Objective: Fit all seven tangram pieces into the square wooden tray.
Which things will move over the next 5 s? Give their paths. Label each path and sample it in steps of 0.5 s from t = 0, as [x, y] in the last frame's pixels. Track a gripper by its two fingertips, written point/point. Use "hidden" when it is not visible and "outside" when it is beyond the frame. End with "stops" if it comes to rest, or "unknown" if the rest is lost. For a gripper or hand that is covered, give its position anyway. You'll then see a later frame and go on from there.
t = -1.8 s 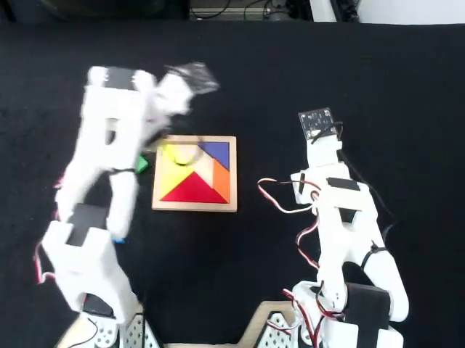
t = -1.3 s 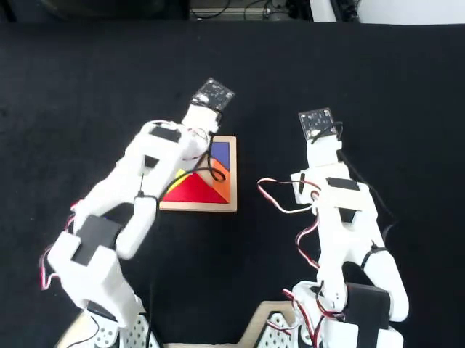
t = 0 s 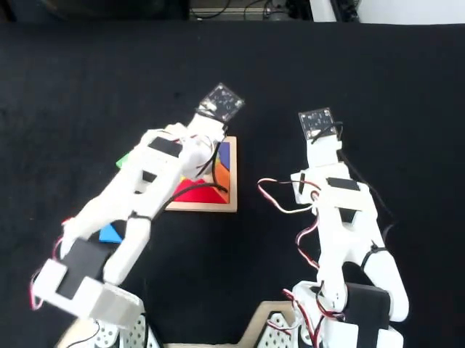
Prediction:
square wooden tray: [195, 173] [195, 173] [195, 173] [197, 175] [198, 178] [197, 179] [193, 183] stops
large yellow triangle: [173, 170] [173, 170] [173, 170] [174, 172] [176, 173] [174, 176] [170, 183] [169, 187] stops
large red triangle: [193, 191] [193, 191] [193, 191] [194, 193] [196, 196] [196, 198] [194, 203] stops
orange parallelogram: [222, 181] [222, 181] [222, 181] [223, 183] [225, 186] [223, 187] [219, 189] stops
purple triangle: [219, 152] [219, 152] [219, 152] [221, 153] [224, 156] [222, 157] [216, 160] stops
left gripper: [201, 167]/[192, 167] [191, 164]/[182, 164] [181, 161]/[173, 161] [187, 165]/[179, 165] [191, 166]/[182, 166] [177, 163]/[170, 163] [178, 169]/[171, 169] [179, 161]/[172, 161] [195, 168]/[187, 168] [169, 164]/[160, 165] [134, 163]/[126, 165]

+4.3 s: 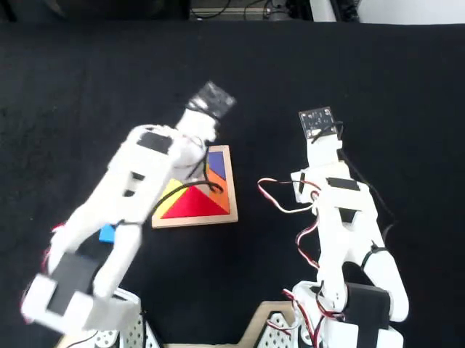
green square: hidden [132, 164] [132, 164] [132, 164] [132, 164] [132, 163] [129, 164] [144, 165] [164, 166] [183, 167] [187, 167]
left gripper: [193, 167]/[185, 167] [132, 161]/[123, 163] [137, 165]/[131, 167] [141, 170]/[135, 172] [146, 174]/[140, 177] [147, 169]/[141, 173] [143, 171]/[137, 174] [156, 169]/[149, 172] [173, 166]/[166, 168] [189, 163]/[182, 165] [183, 158]/[176, 159]

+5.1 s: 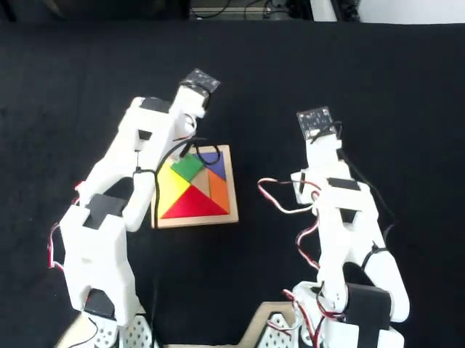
square wooden tray: [192, 186] [193, 186] [195, 189] [196, 194] stops
large yellow triangle: [169, 187] [169, 187] [172, 189] [173, 194] stops
large red triangle: [193, 206] [194, 206] [196, 208] [197, 214] stops
orange parallelogram: [219, 191] [220, 192] [221, 195] [222, 199] stops
purple triangle: [214, 162] [215, 162] [218, 164] [218, 169] stops
green square: [187, 167] [191, 170] [195, 172] [195, 177] stops
small blue triangle: hidden hidden hidden hidden [109, 233] [109, 233] [109, 233] hidden [110, 222] hidden [108, 208]
left gripper: [180, 156]/[173, 157] [187, 168]/[180, 171] [190, 171]/[183, 174] [191, 175]/[183, 178] [178, 154]/[170, 156] [101, 173]/[91, 179] [109, 248]/[99, 251] [121, 248]/[110, 252] [103, 232]/[93, 232] [117, 216]/[96, 211] [100, 223]/[90, 225]

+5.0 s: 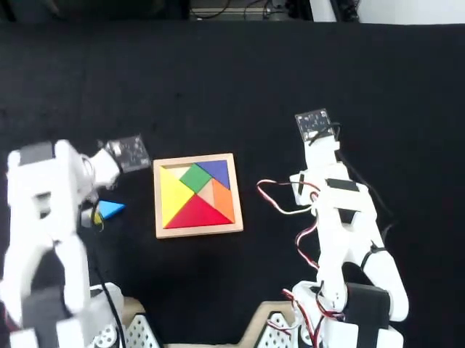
small blue triangle: [108, 208] [108, 208] [108, 206] [106, 202] [104, 200] [104, 199] [104, 199] [104, 199] [104, 199] [104, 199] hidden
left gripper: [99, 223]/[89, 225] [118, 228]/[108, 228] [112, 229]/[103, 230] [109, 229]/[99, 229] [101, 226]/[91, 226] [98, 216]/[87, 217] [90, 193]/[84, 201] [82, 166]/[79, 183] [16, 202]/[22, 217] outside outside
right gripper: [315, 183]/[324, 181] [315, 183]/[324, 181] [316, 182]/[324, 181] [316, 181]/[325, 180] [314, 181]/[322, 179] [313, 181]/[322, 179] [313, 181]/[322, 180] [313, 182]/[321, 181] [271, 177]/[279, 173] [141, 174]/[148, 162] [108, 199]/[113, 184]

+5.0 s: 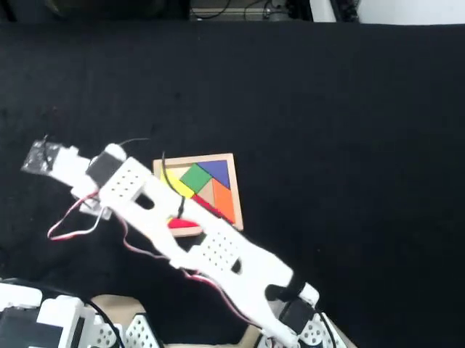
small blue triangle: hidden hidden hidden hidden [131, 167] [130, 166] [129, 164] [128, 163] hidden [142, 175] [145, 181]
right gripper: [108, 199]/[113, 184] [107, 209]/[111, 192] [108, 207]/[111, 193] [119, 193]/[121, 181] [136, 172]/[138, 159] [145, 160]/[149, 148] [152, 151]/[159, 138] [139, 147]/[148, 134] [131, 161]/[138, 147] [143, 172]/[145, 159] [150, 162]/[152, 149]

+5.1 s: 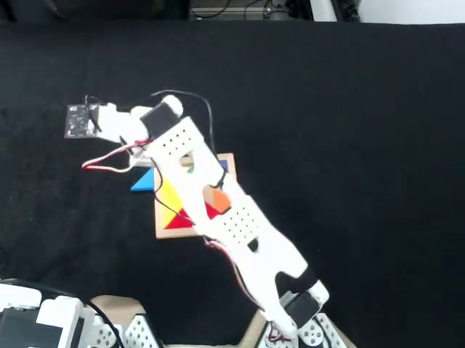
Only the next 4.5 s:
square wooden tray: [196, 196] [196, 196] [196, 196] [196, 196] [196, 196] [196, 196] [196, 196] [202, 198] [205, 199] [212, 202]
large yellow triangle: [173, 196] [173, 196] [173, 196] [173, 196] [173, 196] [173, 196] [173, 196] [178, 197] [181, 198] [188, 200]
large red triangle: [197, 215] [197, 215] [197, 215] [197, 215] [197, 215] [197, 215] [197, 215] [201, 218] [204, 220] [210, 223]
orange parallelogram: [222, 201] [222, 201] [222, 201] [222, 201] [222, 201] [222, 201] [222, 201] [228, 204] [231, 206] [238, 210]
purple triangle: [218, 170] [218, 170] [218, 170] [218, 170] [218, 170] [218, 170] [218, 170] [225, 173] [228, 175] [236, 179]
green square: [195, 178] [195, 178] [195, 178] [195, 178] [195, 178] [195, 178] [195, 178] [201, 181] [204, 182] [212, 186]
right gripper: [151, 159]/[153, 146] [145, 179]/[144, 164] [142, 188]/[140, 173] [138, 183]/[137, 170] [152, 163]/[152, 151] [155, 172]/[154, 160] [156, 174]/[155, 162] [166, 177]/[163, 166] [169, 178]/[166, 167] [176, 179]/[174, 168]

